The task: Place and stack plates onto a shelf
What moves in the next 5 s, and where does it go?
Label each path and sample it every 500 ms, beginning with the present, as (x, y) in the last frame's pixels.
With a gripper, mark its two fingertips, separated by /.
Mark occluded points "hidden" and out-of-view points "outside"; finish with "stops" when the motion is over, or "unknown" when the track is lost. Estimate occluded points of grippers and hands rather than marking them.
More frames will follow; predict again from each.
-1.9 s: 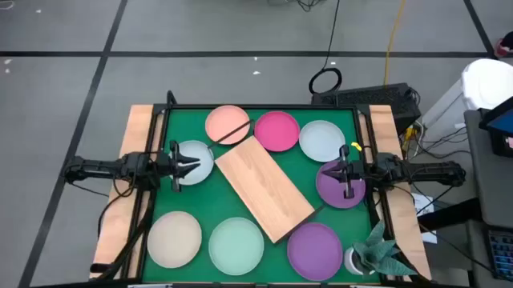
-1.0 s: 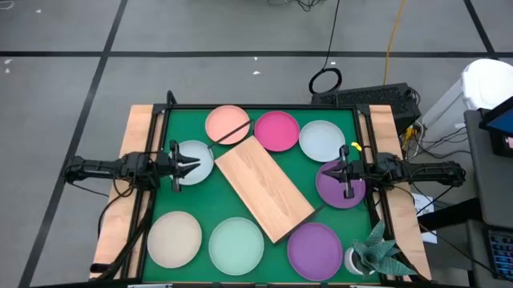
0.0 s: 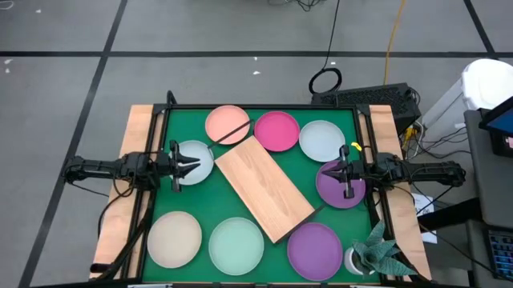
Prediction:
robot's left gripper: (200, 161)/(200, 165) (200, 161)/(200, 165) (200, 161)/(200, 165) (200, 161)/(200, 165) (199, 159)/(199, 163) (199, 160)/(199, 163) (196, 159)/(196, 160) (200, 152)/(200, 152) (209, 156)/(209, 157) (209, 157)/(209, 159) (209, 160)/(209, 161)
robot's right gripper: (321, 173)/(321, 173) (321, 173)/(321, 173) (321, 173)/(321, 173) (324, 164)/(324, 164) (316, 139)/(316, 139) (300, 138)/(300, 138) (304, 152)/(304, 152) (305, 156)/(305, 156) (293, 147)/(293, 147) (290, 138)/(290, 137) (283, 143)/(284, 140)

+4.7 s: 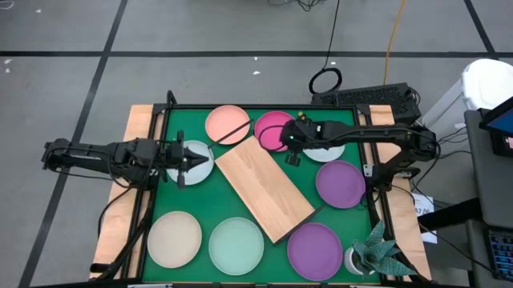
magenta plate: (277, 131) (277, 131) (277, 131) (277, 131) (277, 131) (281, 126) (283, 123) (281, 127) (279, 140) (278, 152) (276, 165)
robot's right gripper: (285, 142)/(286, 141) (283, 145)/(285, 139) (287, 152)/(288, 141) (286, 152)/(287, 143) (283, 150)/(283, 142) (284, 145)/(284, 145) (282, 139)/(282, 139) (285, 152)/(285, 151) (287, 167)/(287, 167) (289, 177)/(289, 177) (291, 185)/(291, 185)

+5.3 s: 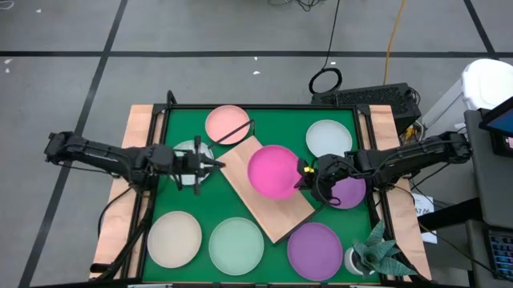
magenta plate: (275, 172) (279, 183) (284, 195) (287, 205) (284, 208) (278, 210) stops
robot's left gripper: (226, 166)/(226, 167) (239, 170)/(238, 178) (240, 169)/(240, 178) (239, 165)/(240, 174) (239, 165)/(240, 174) (239, 165)/(240, 174) (239, 165)/(240, 174) (234, 171)/(235, 179) (228, 199)/(227, 207) (233, 203)/(232, 210) (234, 199)/(234, 206)
robot's right gripper: (293, 187)/(293, 187) (296, 193)/(296, 193) (306, 202)/(306, 202) (307, 206)/(306, 206) (304, 209)/(304, 209) (299, 208)/(296, 207) (298, 205)/(294, 203) (294, 184)/(291, 180) (302, 153)/(302, 149) (312, 133)/(315, 129) (317, 127)/(318, 126)

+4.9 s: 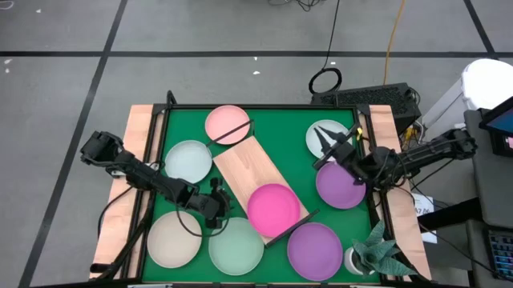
robot's left gripper: (234, 200)/(234, 208) (236, 201)/(236, 205) (241, 200)/(241, 204) (244, 218)/(243, 222) (256, 238)/(255, 242) (265, 245)/(264, 249) (269, 242)/(268, 246) (250, 218)/(250, 222) (212, 182)/(213, 186) (198, 180)/(201, 186) (195, 175)/(201, 184)
robot's right gripper: (316, 127)/(318, 126) (317, 126)/(317, 126) (317, 126)/(317, 126) (318, 126)/(318, 126) (318, 126)/(318, 126) (317, 128)/(317, 128) (318, 128)/(318, 128) (315, 130)/(315, 130) (316, 129)/(316, 129) (323, 111)/(323, 111) (307, 90)/(307, 90)

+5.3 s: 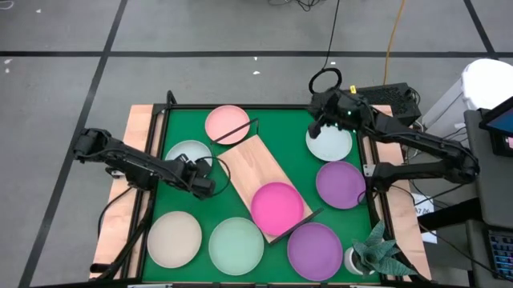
light blue plate: (188, 162) (188, 162) (188, 166) (188, 169) (188, 173) (218, 178) (242, 180) (245, 169) (247, 164) stops
robot's left gripper: (196, 170)/(202, 179) (198, 173)/(203, 183) (198, 179)/(200, 182) (195, 182)/(195, 182) (196, 196)/(196, 197) (216, 211)/(216, 211) (231, 202)/(231, 203) (235, 188)/(235, 188) (235, 184)/(235, 184) stops
robot's right gripper: (305, 108)/(305, 108) (296, 137)/(296, 137) (296, 138)/(296, 138) (297, 139)/(297, 139) (300, 142)/(300, 142) (298, 145)/(298, 145) (297, 160)/(297, 160) stops

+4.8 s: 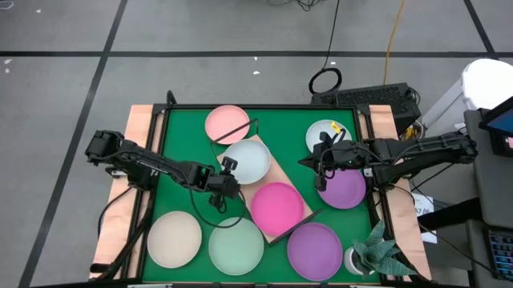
light blue plate: (329, 140) (329, 140) (329, 140) (329, 140) (329, 140) (329, 140) (329, 140) (329, 139) (330, 139) (323, 135) (315, 130)
robot's left gripper: (236, 181)/(236, 182) (236, 182)/(236, 183) (239, 179)/(237, 186) (244, 186)/(243, 194) (231, 187)/(231, 196) (214, 173)/(215, 181) (212, 172)/(213, 181) (213, 177)/(214, 186) (215, 178)/(215, 186) stops
robot's right gripper: (298, 161)/(298, 161) (298, 161)/(298, 161) (299, 155)/(299, 155) (305, 143)/(305, 142) (304, 142)/(308, 138) (305, 145)/(309, 142) (306, 146)/(311, 142) (308, 146)/(313, 143) (310, 147)/(313, 144) (312, 144)/(312, 144) (307, 142)/(307, 142)

